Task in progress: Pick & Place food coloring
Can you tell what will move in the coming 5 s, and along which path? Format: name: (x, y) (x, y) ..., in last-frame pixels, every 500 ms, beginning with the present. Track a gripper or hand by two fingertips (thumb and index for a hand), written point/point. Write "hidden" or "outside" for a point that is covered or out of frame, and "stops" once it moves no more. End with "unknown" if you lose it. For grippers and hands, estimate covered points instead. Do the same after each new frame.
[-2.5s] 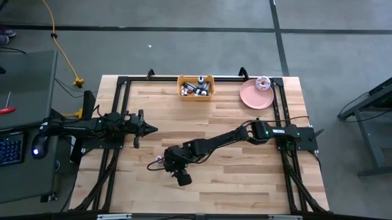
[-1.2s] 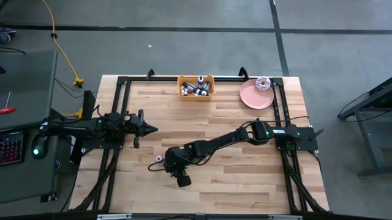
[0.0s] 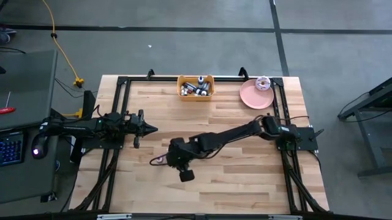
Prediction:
right gripper: (170, 163)/(171, 166) (179, 142)/(178, 146) (185, 113)/(184, 117) (189, 88)/(186, 90) (187, 81)/(185, 84) (185, 84)/(183, 87) (185, 84)/(183, 88) (185, 85)/(182, 89) (185, 85)/(182, 90) (185, 82)/(181, 88) (185, 96)/(183, 102)

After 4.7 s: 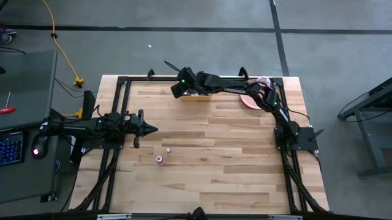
right gripper: (184, 81)/(181, 87) (186, 106)/(185, 113) (187, 131)/(188, 139) (190, 146)/(192, 155) (189, 146)/(191, 155) (186, 145)/(187, 154) (179, 145)/(178, 153) (170, 145)/(168, 153) stops

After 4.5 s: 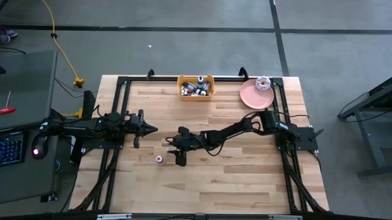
small white-capped food coloring bottle: (168, 151) (168, 151) (168, 151) (168, 151) (168, 151) (168, 151) (168, 152) (168, 152) hidden (193, 96) hidden
right gripper: (168, 144)/(167, 152) (167, 145)/(167, 153) (167, 146)/(166, 155) (166, 147)/(166, 155) (166, 148)/(165, 155) (165, 149)/(164, 155) (165, 150)/(164, 155) (165, 151)/(164, 155) (169, 131)/(168, 135) (184, 104)/(182, 107) (194, 89)/(192, 92)

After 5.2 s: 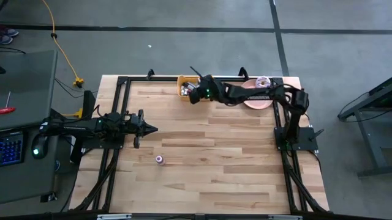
right gripper: (195, 86)/(193, 89) (198, 79)/(195, 81) (194, 81)/(191, 83) (190, 83)/(187, 85) (189, 83)/(186, 86) (187, 84)/(183, 88) (182, 97)/(180, 103) (177, 115)/(176, 122) (175, 142)/(176, 151) (169, 151)/(171, 159) (164, 152)/(166, 160)

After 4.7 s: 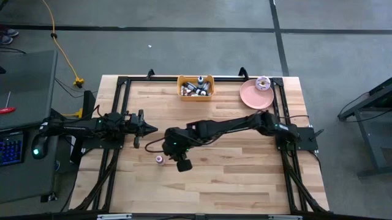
purple food coloring bottle: (160, 161) (160, 161) (160, 161) (160, 161) (160, 161) (160, 161) (160, 161) (160, 161) (160, 159) (165, 157) (174, 150)
right gripper: (166, 152)/(168, 159) (163, 153)/(165, 161) (160, 155)/(162, 163) (157, 156)/(159, 164) (157, 156)/(158, 164) (156, 157)/(157, 164) (156, 157)/(157, 164) (156, 158)/(157, 164) (156, 157)/(157, 163) (162, 156)/(163, 162) (171, 148)/(171, 154)

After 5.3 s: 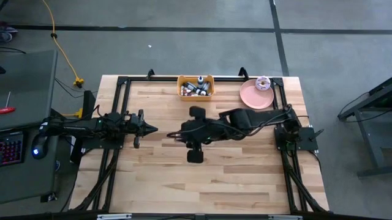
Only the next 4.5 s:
purple food coloring bottle: (179, 136) (186, 100) hidden hidden hidden hidden hidden hidden hidden hidden
right gripper: (175, 134)/(175, 141) (188, 98)/(184, 102) (192, 76)/(188, 79) (189, 75)/(185, 79) (187, 76)/(184, 80) (186, 78)/(183, 83) (185, 81)/(182, 86) (184, 82)/(181, 87) stops
human hand: outside outside outside outside outside outside (184, 216)/(186, 207) (182, 218)/(184, 208) (181, 219)/(183, 212) (180, 219)/(182, 216)

